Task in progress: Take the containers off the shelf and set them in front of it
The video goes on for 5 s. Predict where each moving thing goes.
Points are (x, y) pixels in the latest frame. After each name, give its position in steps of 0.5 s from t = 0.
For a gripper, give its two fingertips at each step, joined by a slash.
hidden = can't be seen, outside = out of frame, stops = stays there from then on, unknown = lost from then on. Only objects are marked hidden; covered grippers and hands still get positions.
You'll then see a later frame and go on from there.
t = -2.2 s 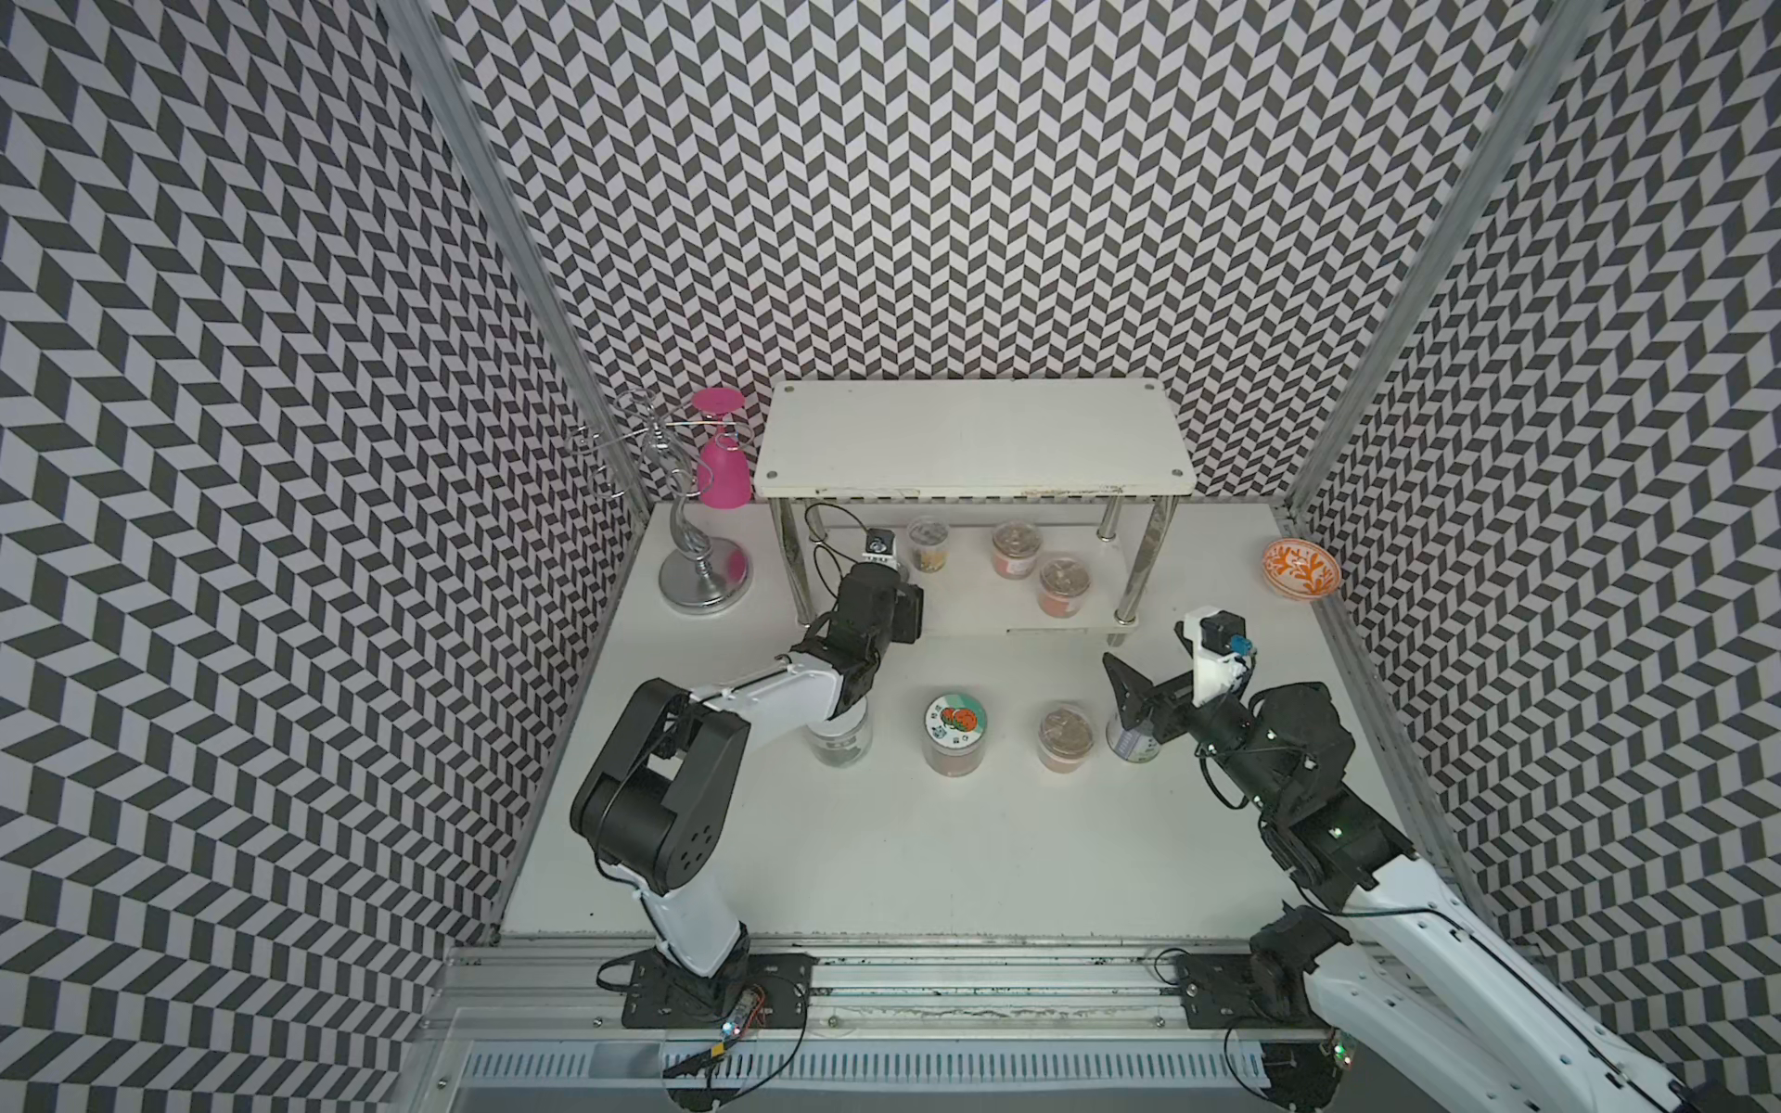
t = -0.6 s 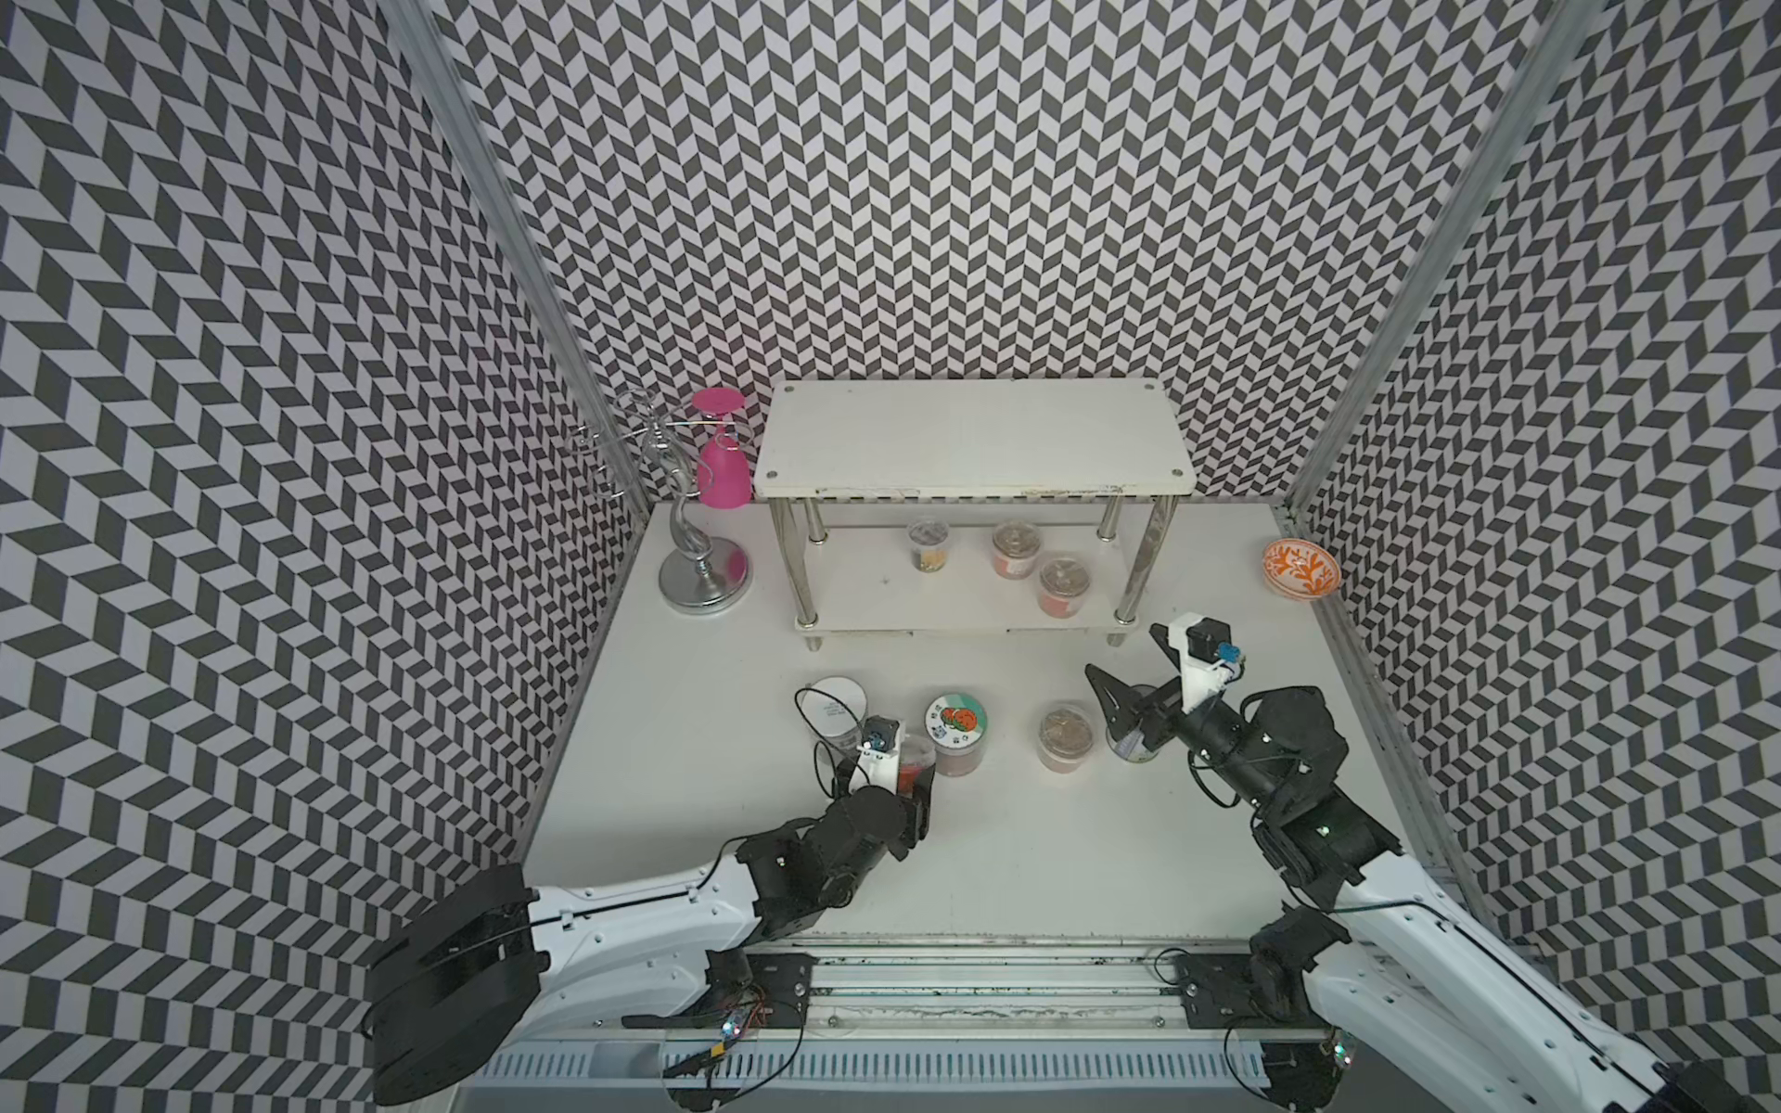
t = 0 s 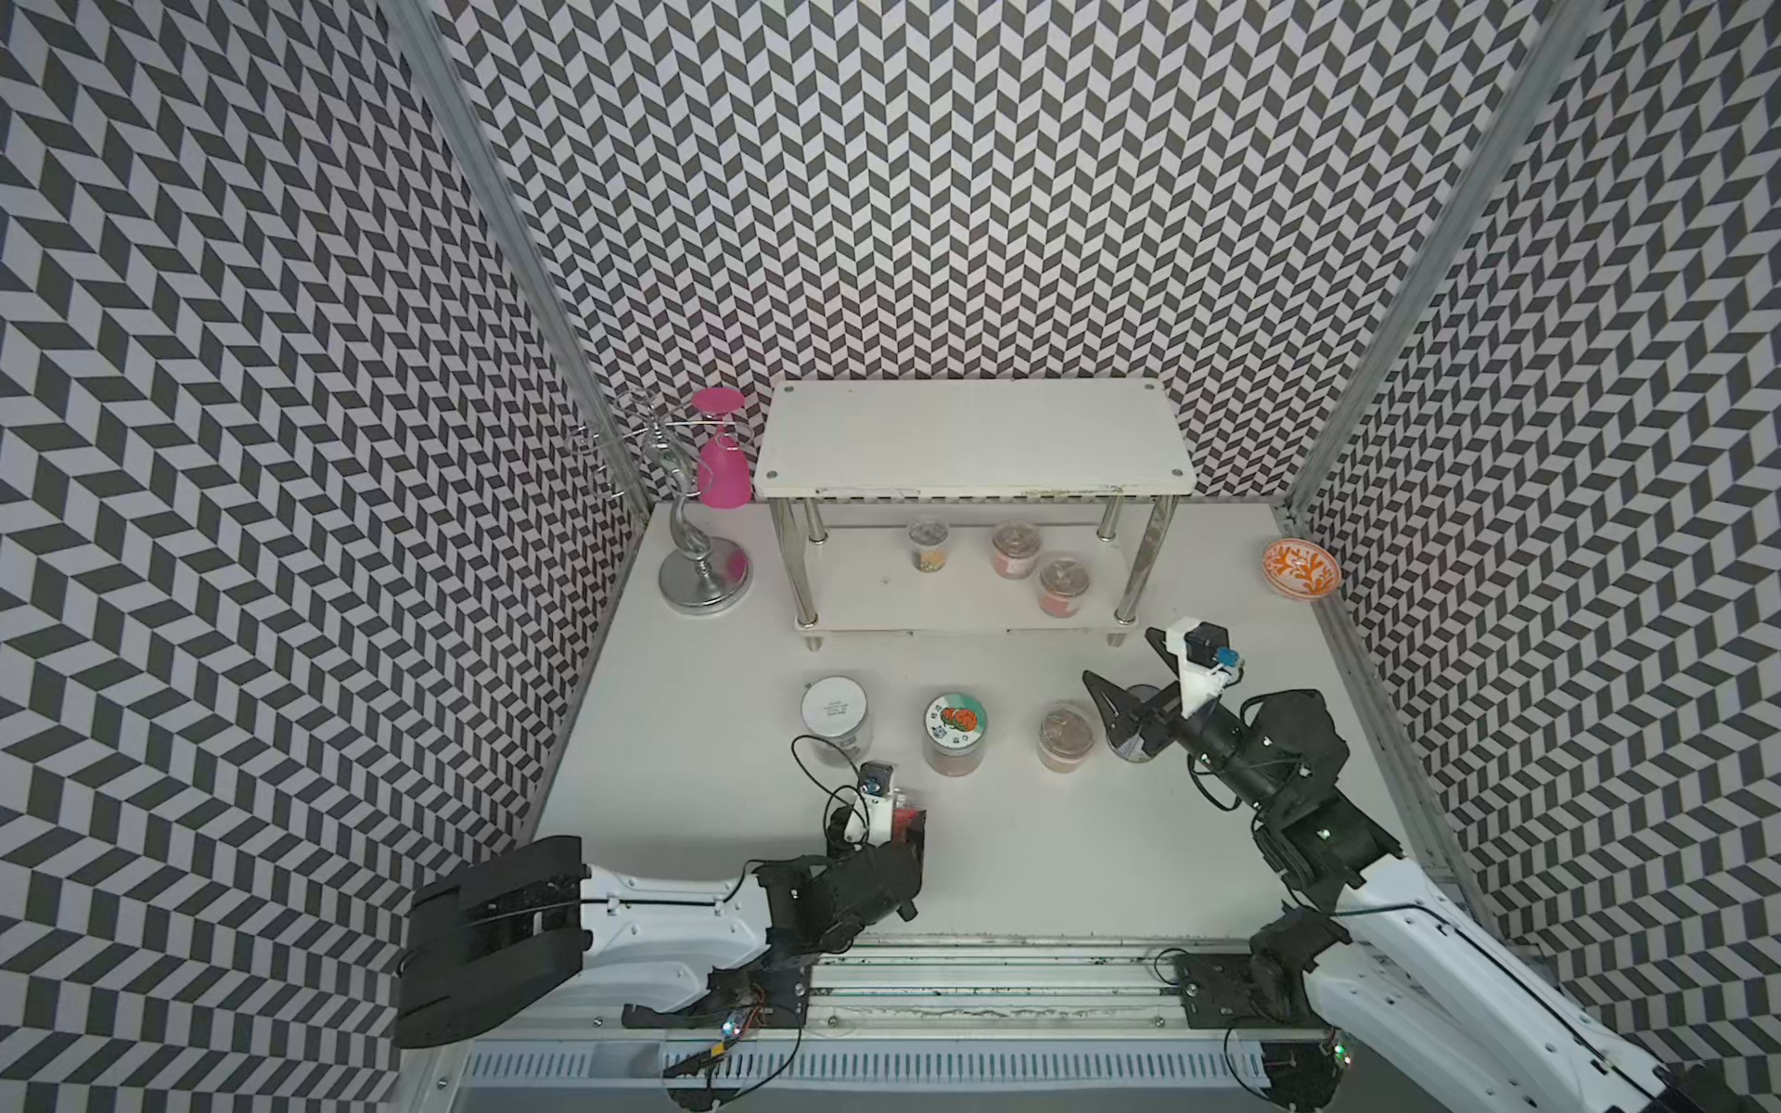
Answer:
small clear tub with red contents: (904, 815) (899, 820) (901, 816) (910, 805) (929, 773) (945, 738) (949, 723) (952, 718) (934, 736) (915, 754) (908, 775)
robot's left gripper: (875, 803)/(922, 815) (873, 818)/(916, 829) (879, 809)/(923, 823) (891, 793)/(932, 814) (909, 758)/(953, 789) (930, 700)/(975, 736) (947, 702)/(989, 742) (949, 686)/(991, 728) (951, 689)/(990, 729) (921, 704)/(960, 736) (896, 759)/(933, 784)
robot's right gripper: (1085, 674)/(1145, 634) (1086, 675)/(1146, 634) (1061, 705)/(1104, 657) (1009, 765)/(1029, 722) (972, 731)/(985, 706) (964, 719)/(972, 697) (959, 721)/(966, 708) (960, 720)/(960, 713) (959, 719)/(962, 712) (954, 707)/(967, 686) (961, 708)/(984, 673)

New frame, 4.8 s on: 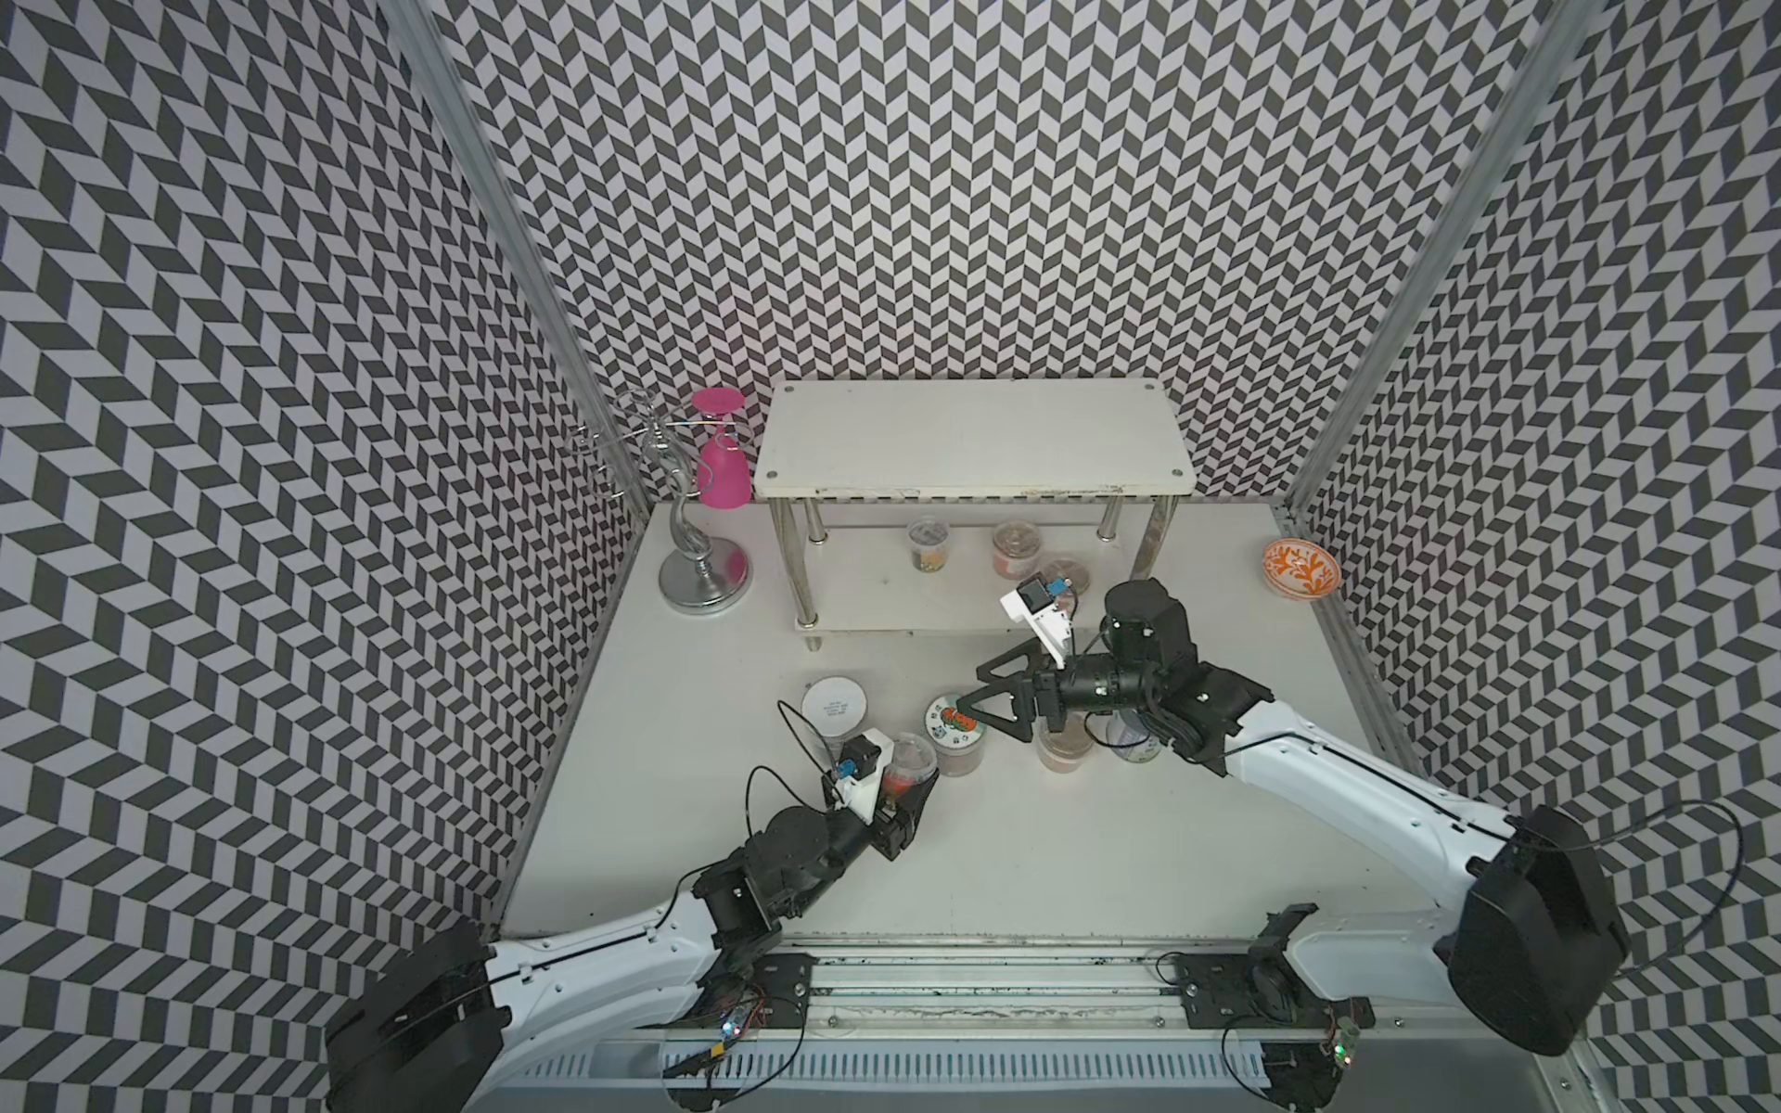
small clear tub with red contents: (904, 765) (914, 791) (919, 813) (924, 815) (927, 815) (927, 815) (924, 818) (918, 821) (911, 820) (888, 816) (863, 810)
robot's left gripper: (899, 744)/(936, 770) (904, 769)/(941, 794) (904, 793)/(942, 818) (897, 795)/(947, 829) (895, 790)/(950, 828) (877, 764)/(937, 783) (856, 722)/(918, 728) (835, 703)/(898, 707) (820, 690)/(884, 694) (771, 658)/(836, 653) (765, 645)/(828, 640)
robot's right gripper: (958, 706)/(977, 675) (965, 701)/(990, 658) (966, 701)/(992, 656) (969, 703)/(996, 657) (962, 767)/(986, 723) (960, 801)/(990, 754) (923, 861)/(956, 790) (902, 852)/(939, 784) (906, 835)/(929, 784) (874, 839)/(881, 787) (853, 851)/(849, 795)

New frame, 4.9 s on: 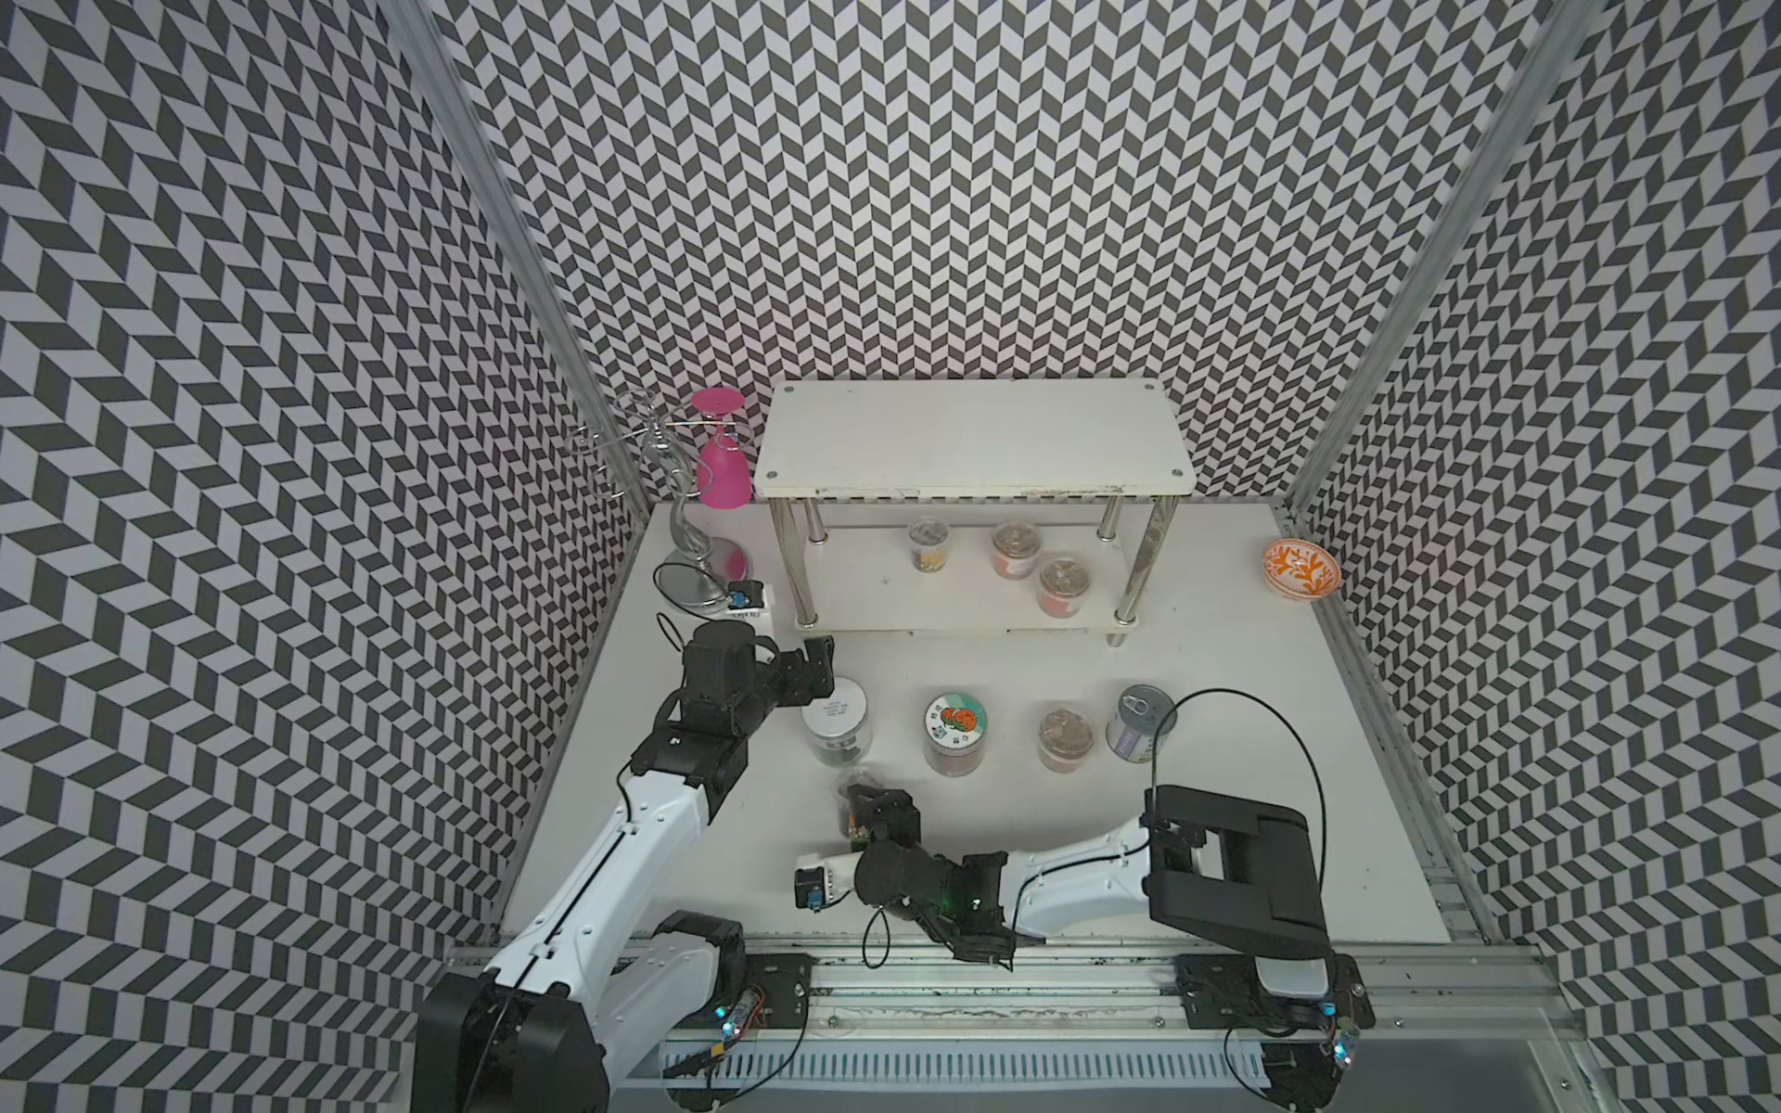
small clear tub with red contents: (865, 807) (857, 821) (857, 821) (847, 823) (833, 824) stops
robot's right gripper: (854, 840)/(853, 789) (840, 876)/(833, 811) (874, 877)/(887, 803) (871, 864)/(880, 813) (850, 862)/(858, 811) (870, 861)/(877, 807) (894, 656)/(950, 617) (899, 591)/(958, 577) (889, 550)/(948, 540) (901, 540)/(954, 529) (903, 538)/(945, 525)

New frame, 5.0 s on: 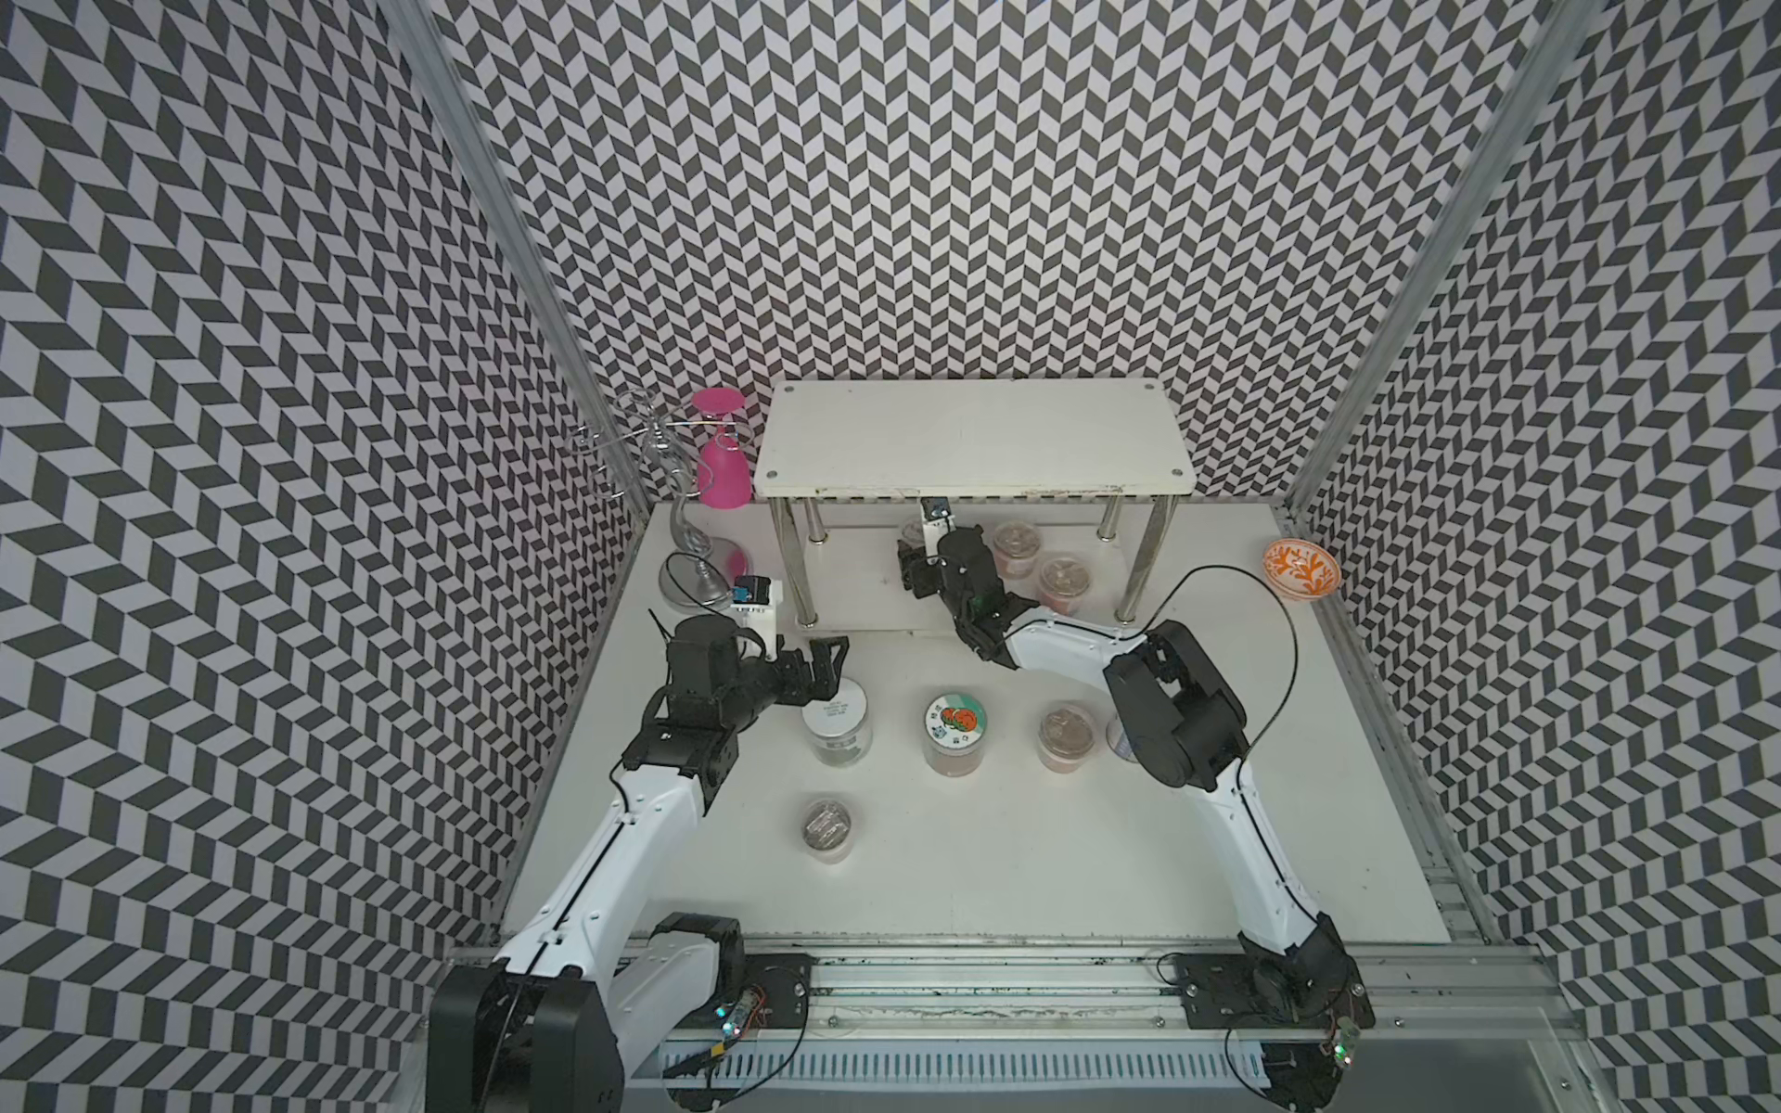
small can with yellow label: (921, 548) (925, 557) (931, 566) (943, 588) (948, 597) (953, 632) (899, 760) (880, 798) (875, 808) (878, 804) (927, 757)
robot's right gripper: (903, 538)/(945, 525) (907, 555)/(956, 536) (913, 558)/(955, 542) (927, 586)/(968, 566) (931, 605)/(970, 580) (935, 638)/(972, 608) (933, 771)/(961, 724) (918, 820)/(943, 756) (869, 853)/(886, 776) (859, 826)/(870, 778) (913, 767)/(927, 729)

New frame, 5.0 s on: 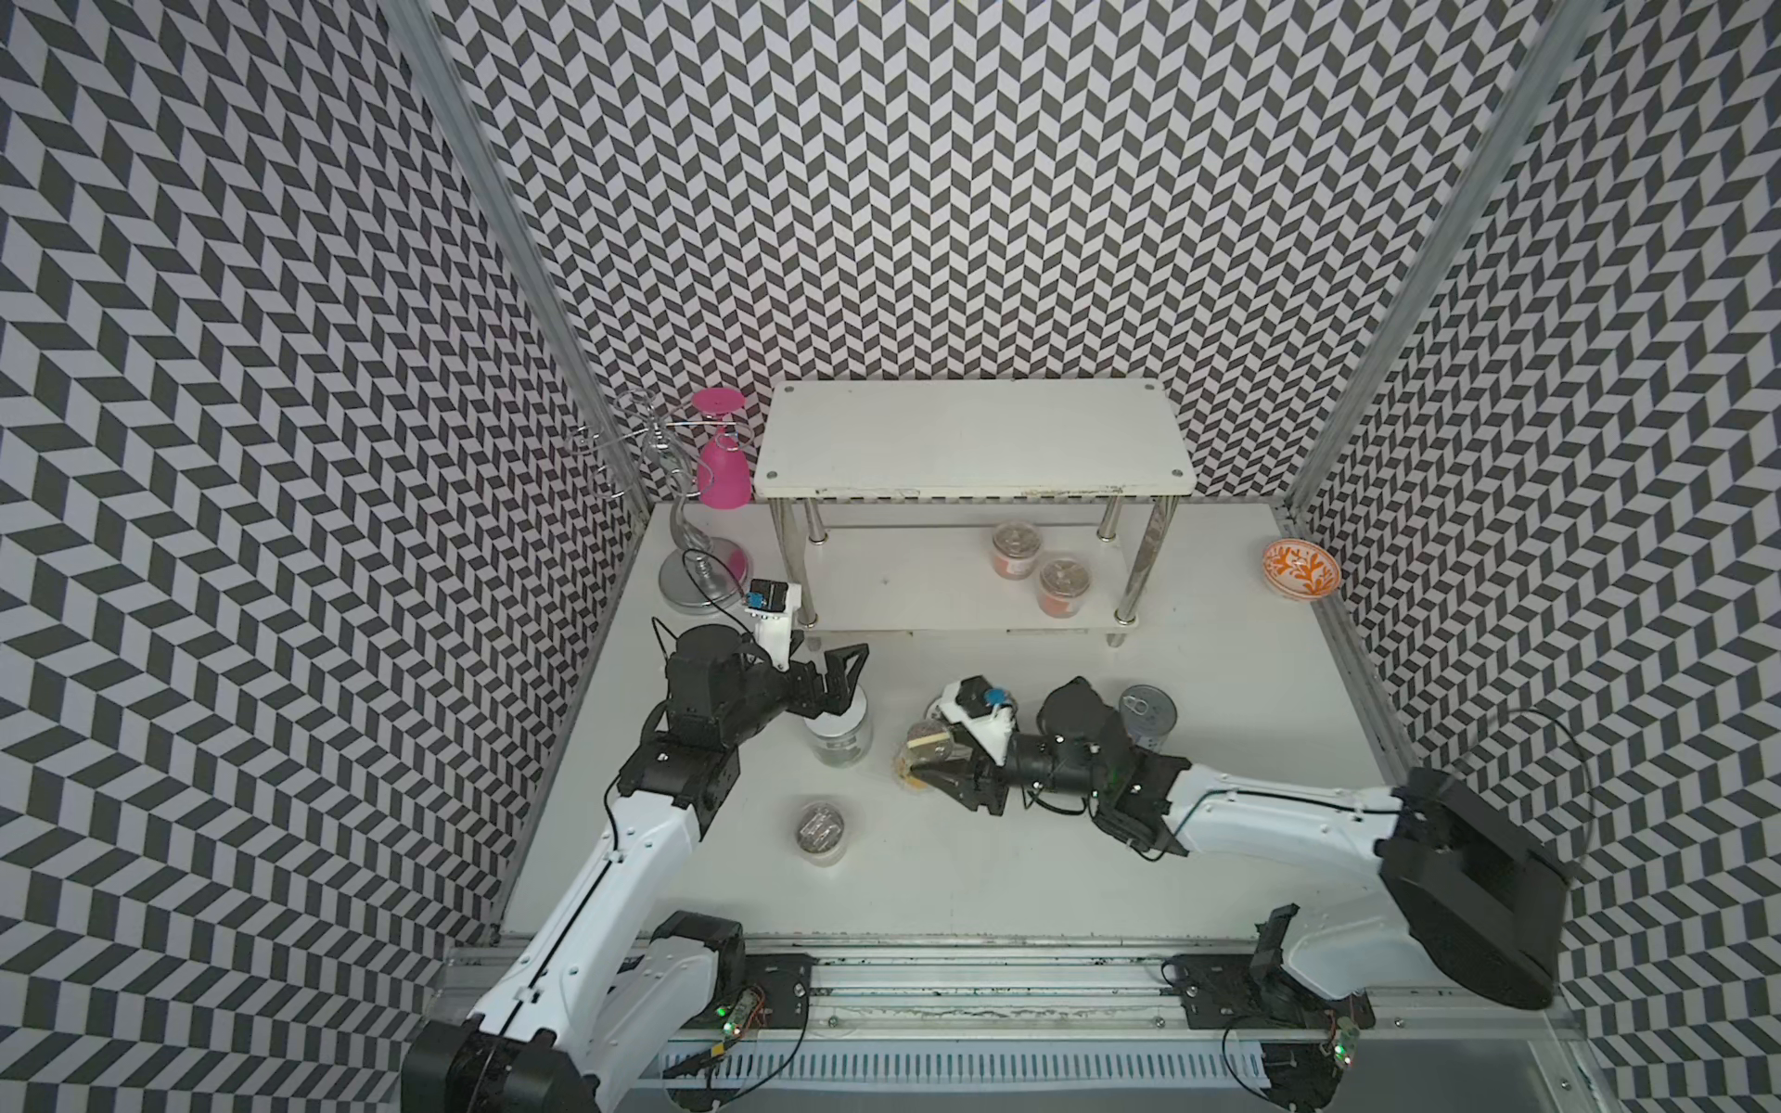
small can with yellow label: (927, 757) (980, 676) (1004, 664) (1018, 667) (1026, 657) (1027, 652) (1034, 649) (1026, 698) (1014, 761) hidden hidden
robot's left gripper: (807, 635)/(868, 650) (915, 664)/(961, 749) (950, 629)/(996, 718) (979, 617)/(1025, 713) (978, 628)/(1025, 721) (1000, 633)/(1050, 726) (1003, 622)/(1052, 692) (1006, 632)/(1048, 693) (992, 712)/(1028, 767) (958, 825)/(1000, 860) (943, 821)/(987, 851)
robot's right gripper: (913, 767)/(927, 729) (1002, 651)/(1008, 628) (1027, 658)/(1012, 638) (1034, 660)/(1015, 644) (1041, 647)/(1022, 634) (1039, 642)/(1021, 632) (1049, 641)/(1031, 632) (1056, 649)/(1030, 636) (1033, 632)/(1071, 600) (1042, 656)/(1101, 617) (1054, 650)/(1115, 612)

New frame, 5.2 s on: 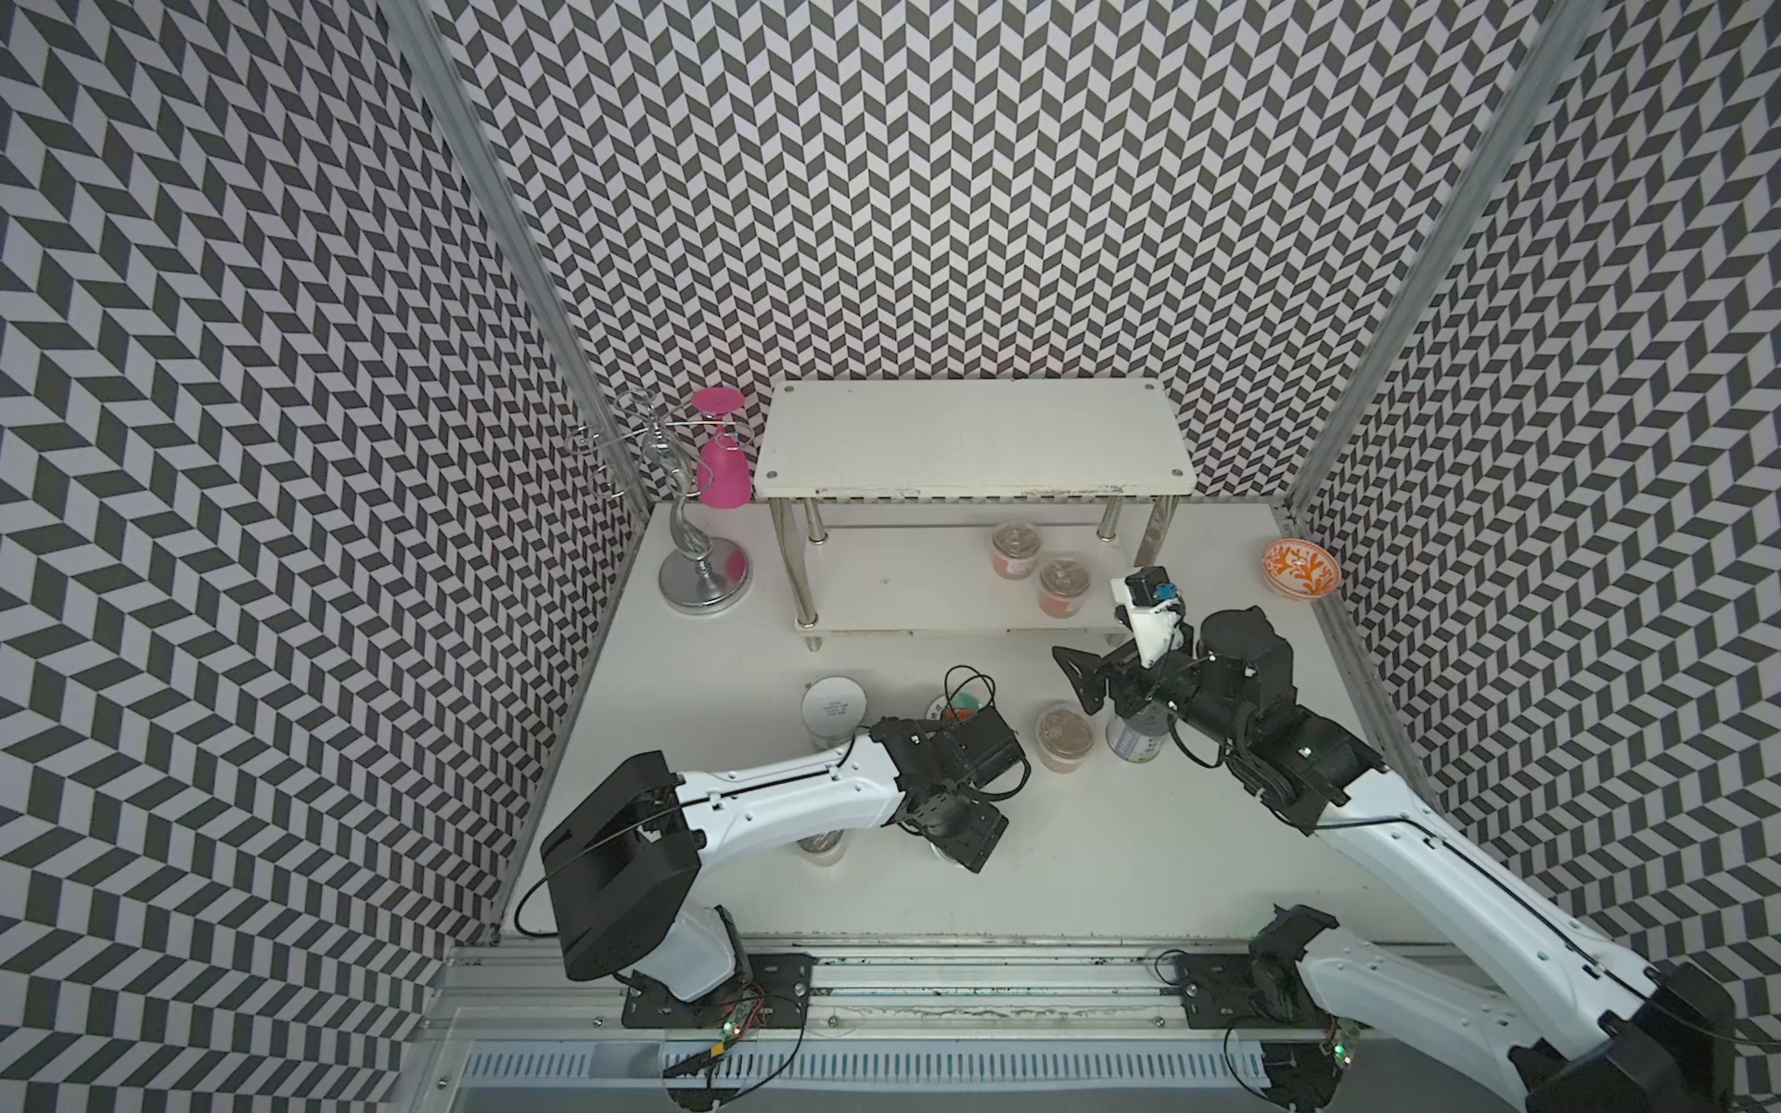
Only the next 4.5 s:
clear tub with orange contents: (1063, 584) (1063, 584) (1063, 584) (1063, 584) (1063, 584) (1059, 584) (1055, 601) (1048, 678) (1040, 797) (1048, 829)
robot's left gripper: (944, 819)/(988, 851) (928, 835)/(972, 870) (929, 815)/(989, 865) (897, 735)/(958, 771) (892, 720)/(952, 755) (889, 722)/(949, 756) (887, 729)/(947, 763) (888, 726)/(947, 760) (882, 706)/(943, 736) (869, 698)/(930, 726)
robot's right gripper: (1055, 649)/(1116, 612) (1057, 646)/(1118, 610) (1057, 644)/(1117, 608) (1016, 622)/(1079, 605) (1028, 593)/(1094, 593) (1036, 568)/(1090, 568) (1032, 587)/(1081, 579) (1011, 676)/(1052, 645) (1010, 847)/(1044, 806) (1024, 831)/(1068, 802)

